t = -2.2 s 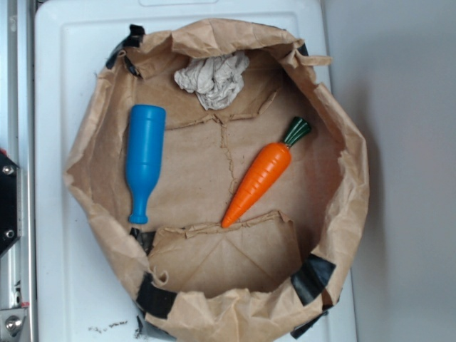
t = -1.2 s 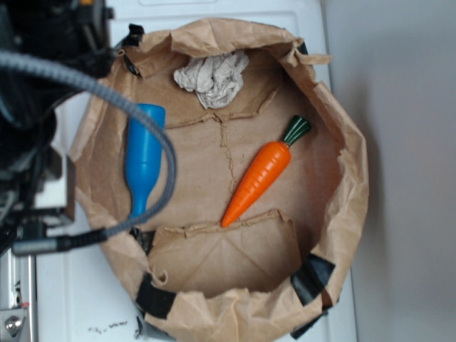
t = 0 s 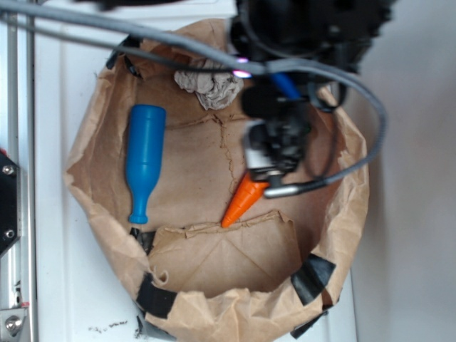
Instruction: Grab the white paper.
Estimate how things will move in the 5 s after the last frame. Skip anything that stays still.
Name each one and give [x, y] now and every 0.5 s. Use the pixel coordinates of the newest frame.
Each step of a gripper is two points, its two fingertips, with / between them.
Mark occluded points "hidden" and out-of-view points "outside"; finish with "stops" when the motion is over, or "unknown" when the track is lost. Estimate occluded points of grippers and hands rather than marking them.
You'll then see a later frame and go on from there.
robot's right gripper: [271, 51]/[286, 131] [297, 63]/[314, 143] [288, 52]/[337, 119] [290, 65]/[344, 127] [265, 84]/[333, 124] [253, 95]/[323, 127] [137, 194]/[223, 219] [36, 202]/[121, 223] [36, 202]/[120, 222] [18, 217]/[114, 230] outside/[84, 206]

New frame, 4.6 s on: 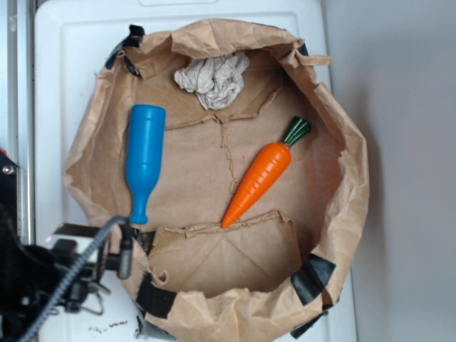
crumpled white paper: [213, 78] [213, 78] [213, 78] [213, 78] [213, 78] [213, 78] [213, 78] [213, 78] [213, 78] [222, 74] [231, 69]
robot's right gripper: [7, 217]/[106, 229] outside/[88, 193] [13, 181]/[110, 184] [73, 187]/[162, 185] [127, 171]/[209, 173] [219, 143]/[292, 144] [190, 136]/[264, 135] [195, 137]/[266, 137] [205, 117]/[273, 116] [199, 96]/[266, 94] [219, 89]/[273, 87]

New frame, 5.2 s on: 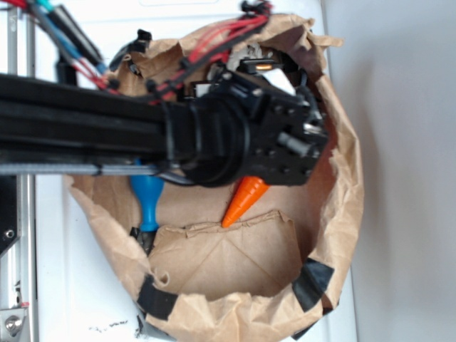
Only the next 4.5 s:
crumpled white paper: [234, 67] [253, 69] hidden hidden hidden hidden [238, 67] [246, 67] [236, 71] [225, 75]
robot's right gripper: [241, 87]/[285, 84] [260, 96]/[283, 96] [258, 105]/[276, 106] [245, 105]/[276, 106] [215, 93]/[274, 93] [218, 88]/[278, 89] [225, 87]/[285, 86] [235, 85]/[295, 82] [247, 85]/[287, 82] [244, 92]/[271, 90]

